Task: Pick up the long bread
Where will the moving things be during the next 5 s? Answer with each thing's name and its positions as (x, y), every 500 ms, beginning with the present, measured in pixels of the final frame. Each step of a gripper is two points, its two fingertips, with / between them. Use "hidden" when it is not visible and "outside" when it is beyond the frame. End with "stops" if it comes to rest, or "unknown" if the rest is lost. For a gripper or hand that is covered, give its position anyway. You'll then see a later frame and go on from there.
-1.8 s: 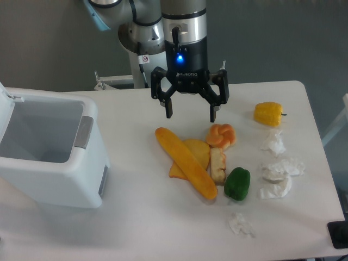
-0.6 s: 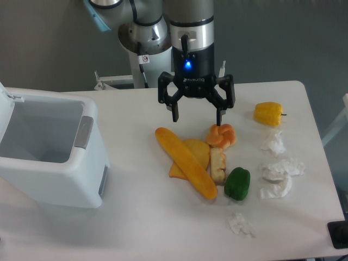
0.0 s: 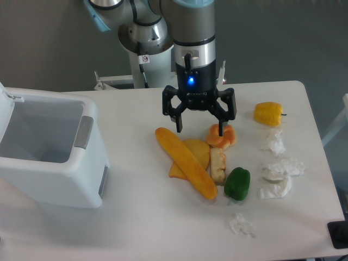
gripper: (219, 135)/(181, 131) (220, 141)/(183, 136) (219, 147)/(185, 139) (219, 154)/(187, 143) (221, 162)/(188, 154) (230, 159)/(196, 161) (236, 139)/(206, 148) (226, 143)/(200, 156) (223, 153)/(199, 167) (227, 162)/(201, 176) (219, 168)/(193, 181)

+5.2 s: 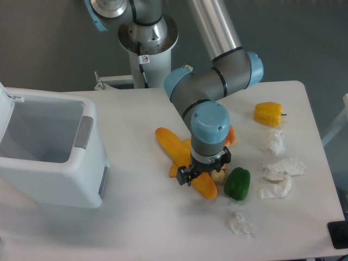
gripper: (216, 169)/(189, 182) (210, 175)/(183, 187) (211, 181)/(184, 192) (215, 181)/(189, 192) (217, 181)/(191, 192) (218, 180)/(192, 192) (219, 182)/(193, 194) (219, 182)/(193, 194) (216, 182)/(191, 195) (210, 185)/(184, 197) (208, 185)/(183, 197)

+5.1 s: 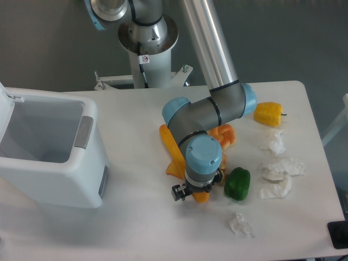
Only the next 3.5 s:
long orange baguette bread: (183, 163) (183, 163) (188, 160) (196, 154) (206, 142) (196, 140) (194, 137) (193, 134)
gripper: (208, 186)/(183, 197) (200, 190)/(192, 193) (202, 189)/(202, 189) (204, 178)/(204, 178) (205, 161)/(205, 162) (182, 162)/(182, 162) (182, 152)/(182, 152) (180, 153)/(180, 153)

